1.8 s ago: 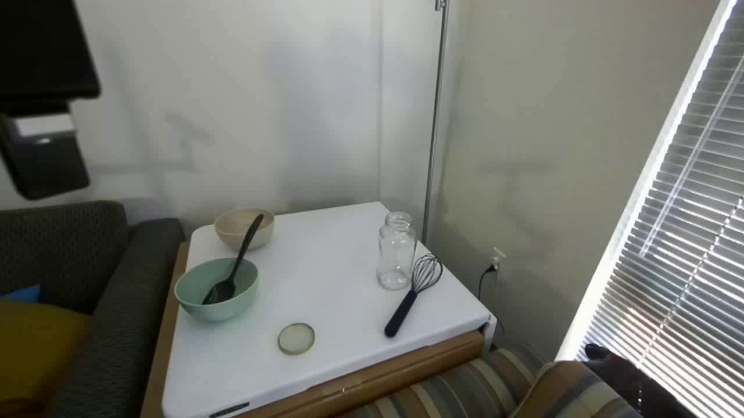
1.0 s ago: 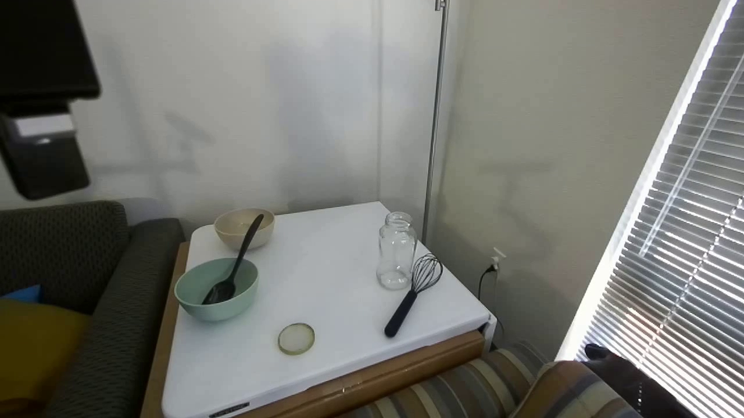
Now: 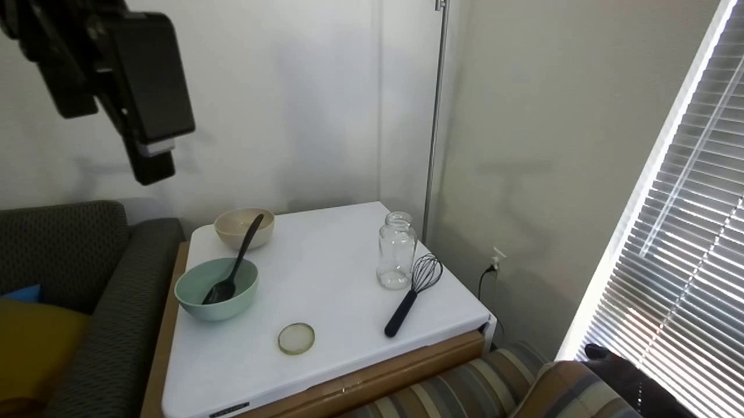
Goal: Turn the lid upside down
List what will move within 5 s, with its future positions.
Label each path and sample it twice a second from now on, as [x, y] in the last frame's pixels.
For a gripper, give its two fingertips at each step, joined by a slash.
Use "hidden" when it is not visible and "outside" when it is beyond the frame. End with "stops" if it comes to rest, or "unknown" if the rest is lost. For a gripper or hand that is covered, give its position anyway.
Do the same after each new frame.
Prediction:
black two-finger gripper: [78, 114]/[156, 180] [157, 147]/[224, 206] [229, 178]/[284, 229] [250, 187]/[298, 230] [257, 211]/[300, 252] [265, 234]/[302, 273] [273, 251]/[307, 288] [281, 271]/[313, 309] [286, 298]/[317, 338] [287, 316]/[318, 359] [289, 325]/[319, 372]

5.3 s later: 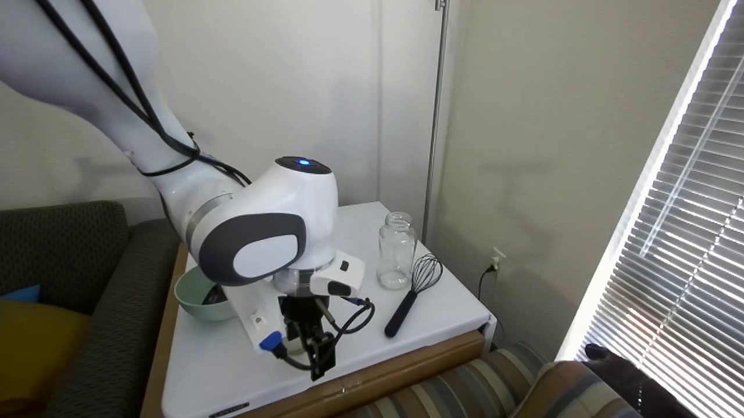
round metal jar lid: [296, 339] [296, 339] [296, 339] [287, 338] [261, 325] [259, 301] [265, 289] [273, 278] [281, 271] [285, 275] [292, 286]
black two-finger gripper: [287, 329]/[314, 377] [285, 331]/[308, 378] [291, 331]/[302, 354] [281, 328]/[292, 352] [259, 314]/[264, 341] [261, 289]/[258, 316] [268, 278]/[261, 304] [280, 267]/[264, 292] [291, 262]/[267, 283] [299, 268]/[270, 285] [306, 283]/[276, 300]

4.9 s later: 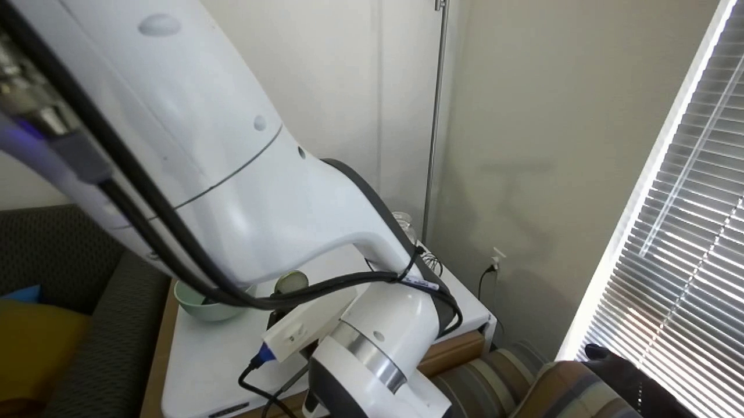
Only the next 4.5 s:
round metal jar lid: [292, 286] hidden hidden hidden hidden [293, 311] stops
black two-finger gripper: [306, 280]/[276, 296] [307, 294]/[277, 310] [308, 307]/[278, 323] [312, 305]/[277, 325] [321, 300]/[271, 335] [311, 297]/[262, 339] [291, 300]/[259, 346] [271, 308]/[267, 358] [275, 294]/[291, 334] [282, 276]/[309, 308]

